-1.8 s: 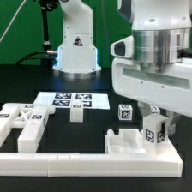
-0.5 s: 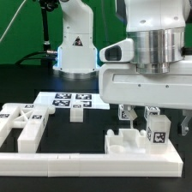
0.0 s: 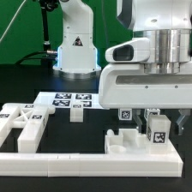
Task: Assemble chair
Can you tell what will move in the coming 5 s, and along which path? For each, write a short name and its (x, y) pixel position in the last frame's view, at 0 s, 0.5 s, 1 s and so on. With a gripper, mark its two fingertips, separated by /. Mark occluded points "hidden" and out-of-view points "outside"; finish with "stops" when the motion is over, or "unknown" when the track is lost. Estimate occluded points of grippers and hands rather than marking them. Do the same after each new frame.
gripper: (148, 133)/(172, 133) (149, 132)/(166, 134) (154, 128)/(159, 134) (152, 125)/(162, 138) (135, 106)/(149, 114) (133, 106)/(147, 114) (111, 100)/(129, 108) (111, 101)/(130, 109) (95, 103)/(118, 111) (83, 105)/(115, 108) (73, 109)/(106, 110)

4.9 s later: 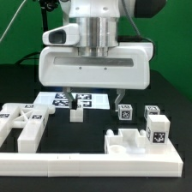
white chair leg: (77, 110) (77, 110) (77, 110) (77, 110) (77, 110) (77, 110) (77, 110) (77, 110) (76, 110) (88, 98) (99, 86)
gripper: (77, 109)/(110, 110) (68, 107)/(100, 107) (64, 103)/(95, 103) (60, 100)/(90, 101) (61, 99)/(90, 100) (63, 98)/(91, 101) (65, 106)/(91, 109) (68, 107)/(86, 109) (71, 107)/(83, 109) (80, 80)/(92, 82) (79, 79)/(92, 81)

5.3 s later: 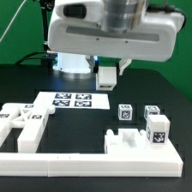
white chair leg: (106, 79) (110, 86) (114, 102) (119, 113) (128, 122) (124, 126) (120, 129) (117, 130) stops
gripper: (98, 71)/(113, 72) (98, 73)/(115, 74) (106, 96)/(122, 96) (107, 104)/(123, 104) (118, 113)/(134, 113) (110, 115)/(127, 115) (109, 121)/(125, 122) (104, 122)/(129, 123) (98, 121)/(135, 123) (95, 113)/(133, 114) (101, 119)/(138, 119)

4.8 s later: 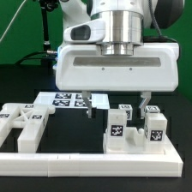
white chair leg: (155, 133) (157, 133) (157, 133) (157, 133) (157, 132) (156, 132) (155, 131) (154, 130) (149, 131) (156, 130) (156, 131)
white chair leg: (116, 130) (118, 130) (118, 130) (118, 130) (118, 131) (118, 130) (116, 128) (115, 128) (108, 127) (114, 128) (117, 130)
white chair seat: (133, 144) (134, 144) (134, 144) (134, 144) (134, 143) (134, 143) (133, 142) (133, 142) (128, 142) (134, 142) (134, 143)
gripper: (98, 118)/(136, 118) (101, 122)/(138, 122) (111, 121)/(127, 123) (116, 120)/(125, 125) (114, 119)/(124, 126) (91, 121)/(124, 126) (90, 124)/(128, 124) (88, 126)/(124, 127) (98, 126)/(114, 128) (108, 125)/(118, 130) (116, 127)/(118, 133)

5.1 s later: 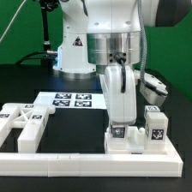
gripper: (115, 127)/(117, 133) (112, 117)/(138, 125) (103, 122)/(138, 125) (99, 126)/(135, 128) (109, 126)/(123, 128) (114, 125)/(115, 130) (111, 123)/(126, 133) (102, 124)/(134, 129) (102, 128)/(133, 130) (111, 127)/(125, 130) (118, 127)/(124, 133)

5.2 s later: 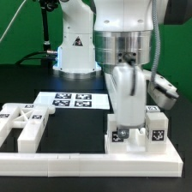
gripper: (121, 128)/(123, 135) (121, 127)/(120, 134) (121, 111)/(121, 124) (119, 100)/(119, 111) (115, 94)/(123, 103) (109, 95)/(136, 101) (91, 103)/(125, 105) (86, 111)/(120, 114) (91, 128)/(126, 131) (91, 142)/(126, 145) (100, 143)/(118, 144)

